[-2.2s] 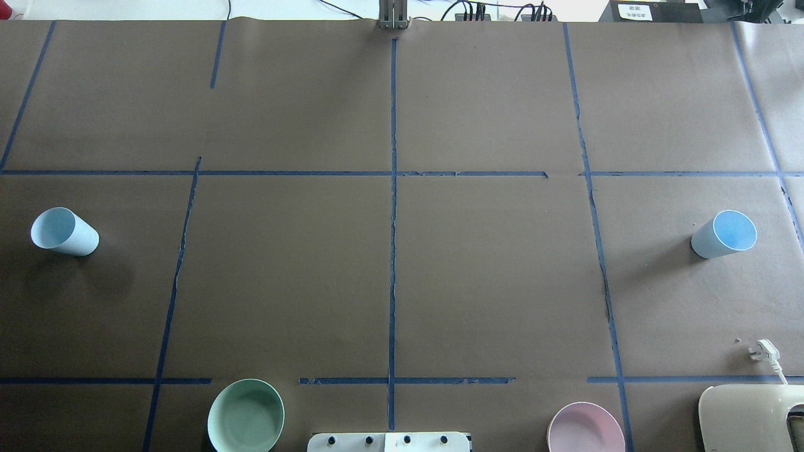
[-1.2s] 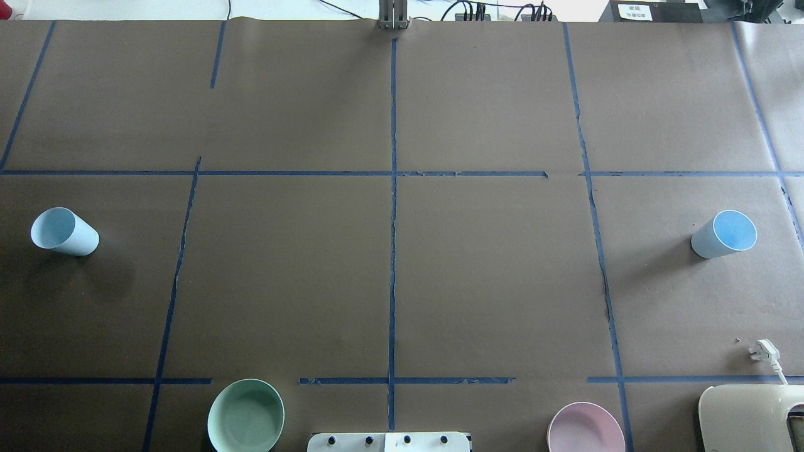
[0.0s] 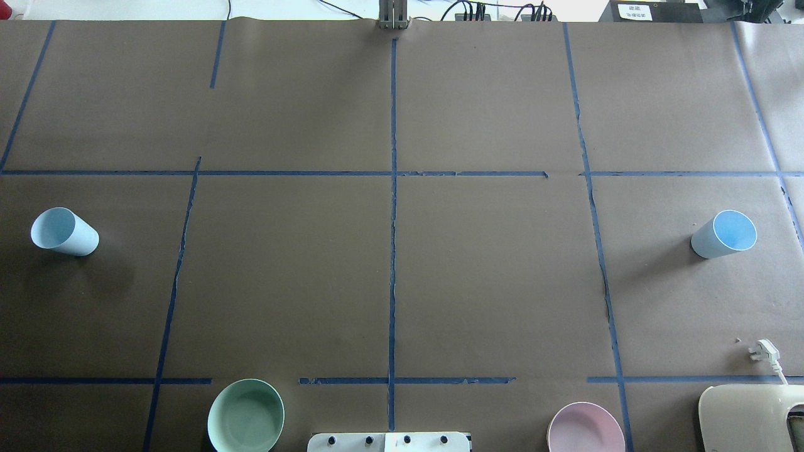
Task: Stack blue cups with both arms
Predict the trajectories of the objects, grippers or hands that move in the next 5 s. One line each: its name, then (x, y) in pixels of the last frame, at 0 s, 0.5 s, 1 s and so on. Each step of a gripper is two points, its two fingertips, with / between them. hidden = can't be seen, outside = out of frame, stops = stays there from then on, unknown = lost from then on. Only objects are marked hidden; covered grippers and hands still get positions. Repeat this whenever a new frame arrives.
pale blue cup: (65, 232) (65, 232) (65, 232) (65, 232) (65, 232) (69, 229) (81, 221) (152, 213) (288, 213) (364, 227) (375, 232)
robot's left gripper: outside outside outside/(27, 221) (1, 235)/(47, 231) (14, 237)/(58, 235) (33, 238)/(55, 237) (51, 235)/(52, 235) (110, 197)/(112, 197) (285, 223)/(286, 222) (353, 238)/(355, 237) (370, 246)/(371, 246)

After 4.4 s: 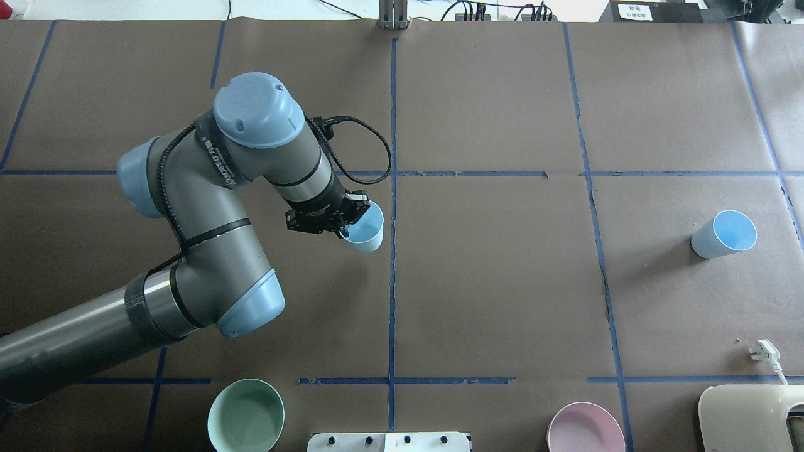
pale blue cup: (362, 226) (372, 231) (383, 236) (391, 240) stops
blue cup: (725, 234) (725, 234) (725, 234) (725, 234) (725, 234) (725, 234) (725, 234) (725, 234) (725, 234) (718, 228) (673, 180)
robot's left gripper: (346, 236)/(348, 235) (368, 245)/(370, 245) (367, 248)/(378, 246) (344, 241)/(390, 229) (268, 230)/(322, 215) (191, 228)/(252, 217) (161, 234)/(223, 223) (157, 236)/(219, 225) (156, 236)/(218, 225) (152, 237)/(215, 226) (105, 234)/(168, 231)
robot's right gripper: outside outside outside outside outside (779, 195)/outside (732, 217)/(772, 222) (717, 230)/(757, 234) (718, 231)/(740, 233) (721, 227)/(723, 227) (684, 185)/(685, 186)

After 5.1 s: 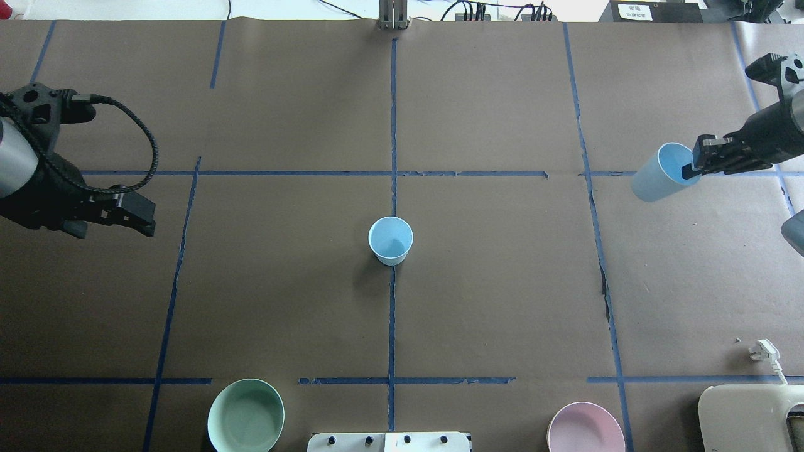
blue cup: (666, 172) (573, 165) (479, 157) (432, 178) (397, 209) (391, 225) (390, 236) stops
robot's left gripper: (89, 231)/(152, 230) outside/(54, 218) outside/(15, 205) outside/(8, 203) outside/(3, 199) outside/(3, 199) outside/(3, 199) outside/(2, 199) outside outside outside
robot's right gripper: (676, 177)/(677, 177) (588, 136)/(589, 137) (470, 167)/(472, 168) (430, 191)/(432, 192) (408, 219)/(410, 220) (406, 230)/(408, 231) (394, 226)/(420, 229) (389, 213)/(444, 220) (465, 175)/(522, 179) (577, 149)/(633, 141) (714, 145)/(766, 132)

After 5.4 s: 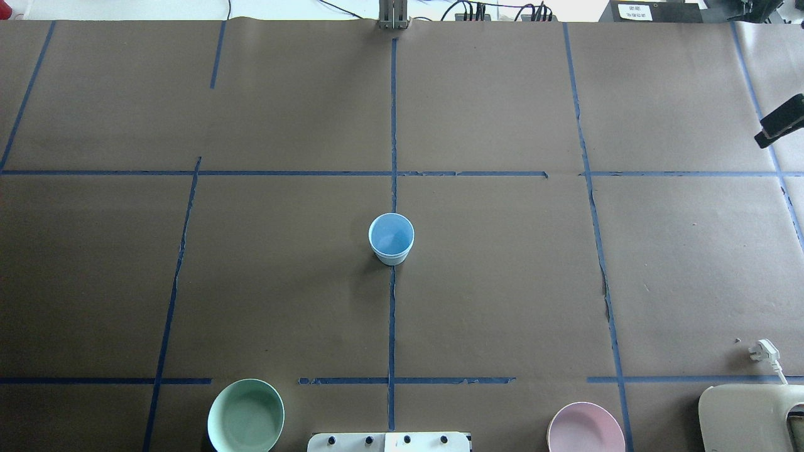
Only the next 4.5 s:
robot's right gripper: (786, 146)/outside outside outside outside outside stops

